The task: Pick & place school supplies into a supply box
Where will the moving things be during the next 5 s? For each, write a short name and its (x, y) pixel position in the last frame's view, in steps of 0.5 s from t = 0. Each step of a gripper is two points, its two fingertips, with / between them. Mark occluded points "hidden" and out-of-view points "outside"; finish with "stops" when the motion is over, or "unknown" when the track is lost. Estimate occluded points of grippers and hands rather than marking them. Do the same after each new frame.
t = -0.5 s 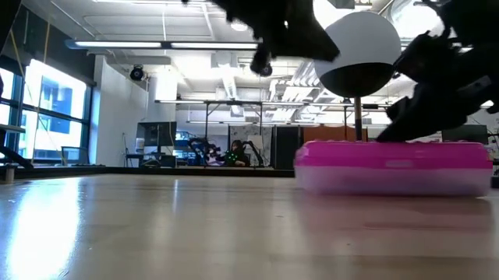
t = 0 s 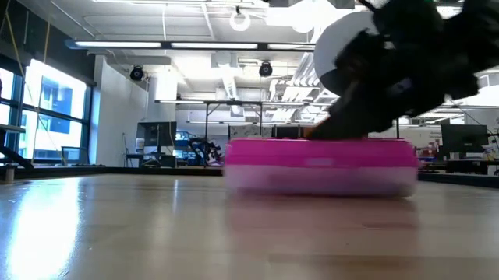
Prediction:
pink-lidded supply box: (321, 167) (310, 167) (299, 167) stops
robot's left gripper: (274, 3)/outside (173, 30)/(177, 30) (110, 48)/(113, 46) (102, 21)/(97, 14) (101, 32)/(96, 26) (90, 35)/(81, 29) (75, 63)/(65, 57) (81, 41)/(70, 37) (83, 40)/(72, 36) (87, 47)/(77, 42) (91, 70)/(82, 67)
robot's right gripper: (317, 158)/(317, 158) (299, 100)/(299, 100) (392, 40)/(392, 40) (416, 33)/(416, 33) (421, 42)/(421, 42) (418, 48)/(418, 48) (416, 50)/(416, 50) (432, 41)/(432, 41) (431, 42)/(431, 42) (423, 46)/(423, 46) (424, 46)/(424, 46)

